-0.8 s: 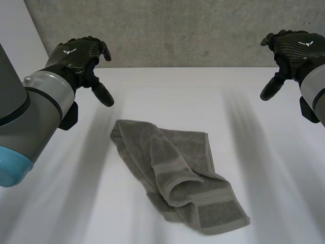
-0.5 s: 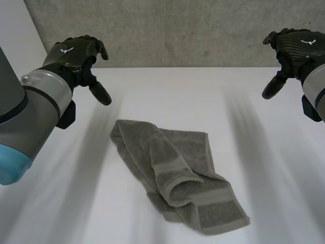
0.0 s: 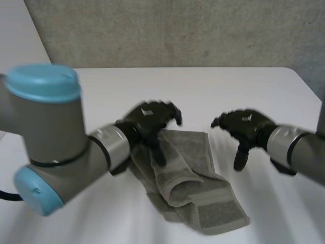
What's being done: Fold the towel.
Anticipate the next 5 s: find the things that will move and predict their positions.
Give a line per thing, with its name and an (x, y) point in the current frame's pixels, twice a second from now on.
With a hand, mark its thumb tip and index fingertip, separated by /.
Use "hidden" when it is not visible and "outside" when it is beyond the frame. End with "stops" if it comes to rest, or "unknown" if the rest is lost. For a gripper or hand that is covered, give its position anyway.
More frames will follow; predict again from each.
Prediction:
gray towel: (179, 174) (176, 152) (174, 131) (172, 118) (170, 140) (132, 141) (122, 152) (131, 154) (131, 154) (133, 154) (154, 120)
left robot hand: (162, 164)/(179, 124) (149, 116)/(164, 84) (136, 67)/(148, 44) (123, 43)/(132, 28) (110, 120)/(113, 106) (74, 106)/(76, 95) (74, 114)/(69, 84) (104, 175)/(112, 139) (102, 176)/(106, 165) (112, 178)/(117, 161) (103, 94)/(106, 85)
right robot hand: (238, 168)/(212, 126) (233, 121)/(212, 90) (227, 75)/(212, 53) (222, 53)/(210, 40) (213, 133)/(201, 118) (162, 158)/(150, 142) (152, 178)/(127, 135) (229, 176)/(202, 137) (231, 168)/(221, 159) (230, 165)/(220, 155) (236, 85)/(224, 74)

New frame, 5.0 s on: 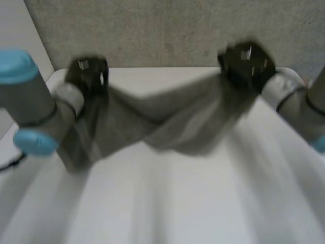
gray towel: (154, 120) (159, 122) (164, 124) (168, 125) (169, 126) (167, 128) (166, 128) (171, 120) (178, 128) (180, 131) (180, 131)
left robot hand: (103, 94)/(106, 85) (102, 129)/(108, 119) (99, 148)/(104, 137) (94, 149)/(99, 137) (90, 154)/(96, 141) (84, 159)/(90, 146) (75, 153)/(81, 141) (62, 127)/(68, 114) (79, 118)/(85, 107) (101, 112)/(105, 97) (95, 109)/(99, 80)
right robot hand: (236, 85)/(224, 74) (241, 131)/(226, 119) (249, 160)/(234, 147) (260, 157)/(250, 144) (266, 152)/(257, 139) (265, 155)/(256, 144) (262, 164)/(251, 152) (292, 125)/(275, 109) (278, 113)/(261, 98) (256, 111)/(240, 91) (263, 107)/(247, 67)

